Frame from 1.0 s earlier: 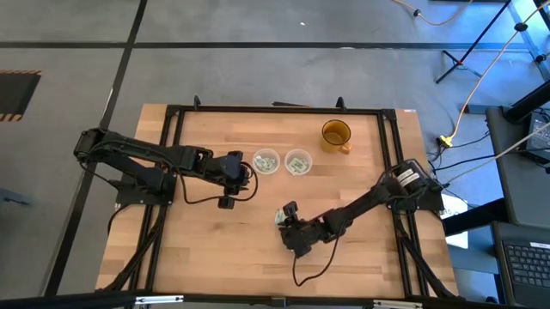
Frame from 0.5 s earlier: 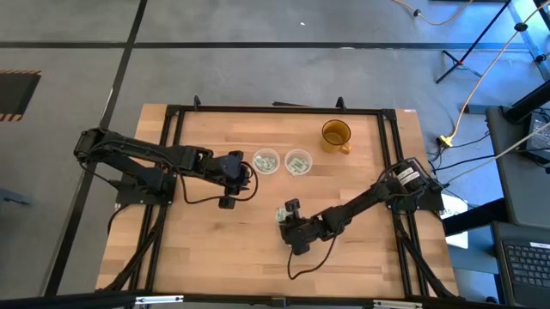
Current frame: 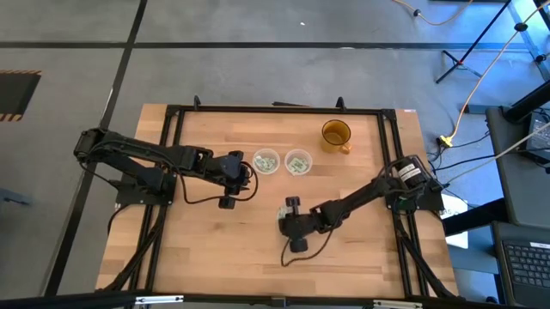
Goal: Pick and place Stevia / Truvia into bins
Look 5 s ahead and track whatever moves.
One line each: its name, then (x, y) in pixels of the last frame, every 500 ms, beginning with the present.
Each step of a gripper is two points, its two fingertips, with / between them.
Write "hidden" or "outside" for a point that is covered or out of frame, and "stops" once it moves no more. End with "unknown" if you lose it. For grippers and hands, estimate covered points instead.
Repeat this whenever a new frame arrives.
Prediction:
robot's right gripper: (284, 226)/(284, 226) (282, 228)/(282, 226) (281, 226)/(281, 225) (281, 227)/(281, 224) (280, 226)/(280, 222) (280, 223)/(280, 217) (279, 217)/(279, 216) (283, 211)/(283, 211) (291, 181)/(291, 181) (296, 163)/(296, 163) (296, 164)/(297, 163)

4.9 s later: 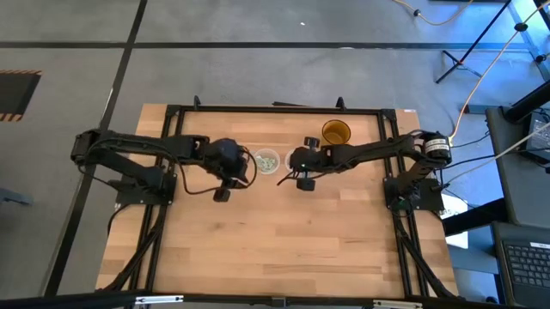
robot's left gripper: (248, 184)/(247, 188) (238, 173)/(237, 176) (229, 159)/(229, 162) (222, 148)/(223, 152) (220, 148)/(221, 151) (219, 150)/(220, 153) (212, 142)/(214, 145) stops
robot's right gripper: (296, 164)/(297, 163) (297, 167)/(299, 157) (311, 166)/(314, 154) (337, 160)/(342, 149) (350, 158)/(354, 149) stops

